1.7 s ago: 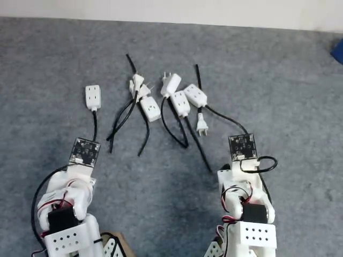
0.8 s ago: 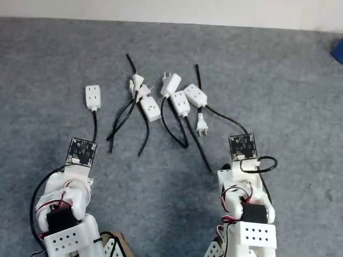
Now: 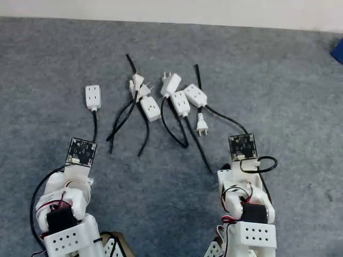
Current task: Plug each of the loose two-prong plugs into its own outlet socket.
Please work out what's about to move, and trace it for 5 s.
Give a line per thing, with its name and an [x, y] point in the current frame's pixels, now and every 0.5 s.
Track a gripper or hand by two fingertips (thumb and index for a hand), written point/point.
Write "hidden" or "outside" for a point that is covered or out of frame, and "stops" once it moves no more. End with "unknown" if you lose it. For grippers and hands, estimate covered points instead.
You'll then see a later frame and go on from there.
human hand: outside outside [237, 154]/[230, 160] outside outside outside [106, 152]/[99, 147] [89, 156]/[81, 152] [99, 151]/[94, 148] [119, 141]/[115, 142] [146, 136]/[141, 136]

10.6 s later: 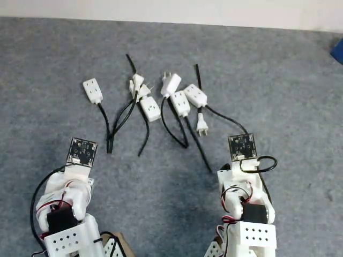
left gripper: [80, 168]/[84, 169] [80, 168]/[84, 169] [80, 168]/[84, 169] [82, 168]/[86, 169] [85, 170]/[90, 171] [80, 162]/[84, 163] [69, 148]/[74, 149] [58, 134]/[63, 135] [77, 101]/[92, 112] [78, 88]/[103, 96] [83, 90]/[103, 94]
right gripper: [238, 165]/[234, 165] [238, 165]/[234, 165] [238, 165]/[234, 165] [238, 165]/[234, 165] [238, 167]/[234, 167] [239, 164]/[235, 164] [242, 157]/[237, 158] [244, 151]/[239, 152] [226, 146]/[220, 147] [225, 149]/[219, 150] [222, 162]/[217, 163]

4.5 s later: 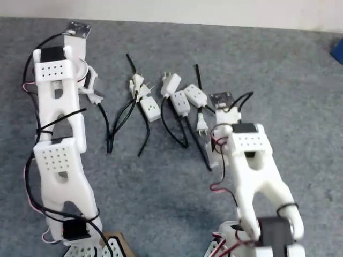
white outlet socket with black cord: [93, 92] [93, 92] [101, 93] hidden hidden hidden [164, 183] [163, 168] [162, 167] [161, 170] [161, 170]
left gripper: [78, 88]/[103, 96] [83, 90]/[103, 94] [93, 88]/[119, 95] [115, 106]/[132, 116] [138, 124]/[145, 137] [160, 142]/[158, 157] [158, 169]/[156, 187] [155, 160]/[154, 178] [152, 156]/[148, 178] [118, 144]/[118, 161] [63, 118]/[72, 124]
right gripper: [225, 149]/[219, 150] [222, 162]/[217, 163] [222, 163]/[217, 164] [232, 167]/[227, 168] [242, 171]/[237, 171] [251, 176]/[247, 175] [251, 176]/[247, 175] [251, 176]/[247, 175] [250, 176]/[245, 175] [237, 161]/[230, 161] [218, 135]/[207, 138]

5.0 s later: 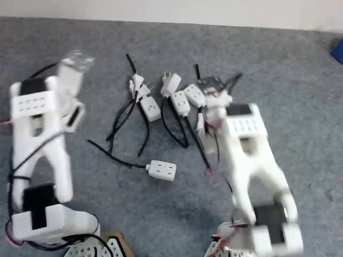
white two-prong plug with black cord: [202, 123] hidden hidden hidden hidden [206, 122] [197, 127] [187, 129] [174, 124] [164, 121] [165, 130]
white outlet socket with black cord: [196, 96] [196, 96] [196, 96] [196, 95] [196, 93] [194, 90] [183, 80] [175, 71] stops
white outlet socket with black cord: [171, 86] [171, 86] [171, 86] [171, 86] [171, 86] [170, 86] [165, 87] [162, 88] stops
left gripper: [63, 118]/[72, 124] [57, 126]/[65, 132] [51, 135]/[58, 139] [47, 140]/[54, 143] [48, 140]/[55, 143] [55, 136]/[64, 142] [87, 123]/[106, 134] [115, 114]/[140, 130] [122, 125]/[146, 143] [128, 134]/[150, 152] [131, 132]/[148, 148]
right gripper: [218, 135]/[207, 138] [214, 126]/[202, 129] [211, 117]/[197, 121] [210, 112]/[195, 116] [211, 115]/[198, 118] [211, 118]/[199, 120] [202, 123]/[190, 124] [192, 126]/[181, 127] [179, 122]/[168, 124] [169, 120]/[158, 124] [170, 129]/[159, 132]

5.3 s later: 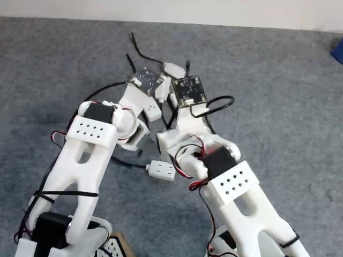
white two-prong plug with black cord: [165, 135] [168, 134] [172, 134] [170, 130] [164, 133] [169, 135] [175, 140] [180, 146] [185, 150] hidden hidden
left gripper: [133, 132]/[147, 145] [131, 132]/[150, 146] [128, 132]/[152, 148] [137, 127]/[161, 143] [135, 129]/[141, 135] [135, 130]/[142, 136] [115, 130]/[133, 136] [94, 130]/[123, 137] [82, 132]/[118, 142] [103, 143]/[129, 165] [123, 154]/[139, 188]
right gripper: [170, 133]/[160, 138] [173, 133]/[163, 137] [177, 133]/[167, 137] [176, 129]/[166, 132] [169, 132]/[159, 135] [174, 133]/[163, 137] [179, 140]/[169, 142] [185, 146]/[175, 146] [193, 151]/[182, 149] [209, 148]/[198, 147] [224, 145]/[213, 144]

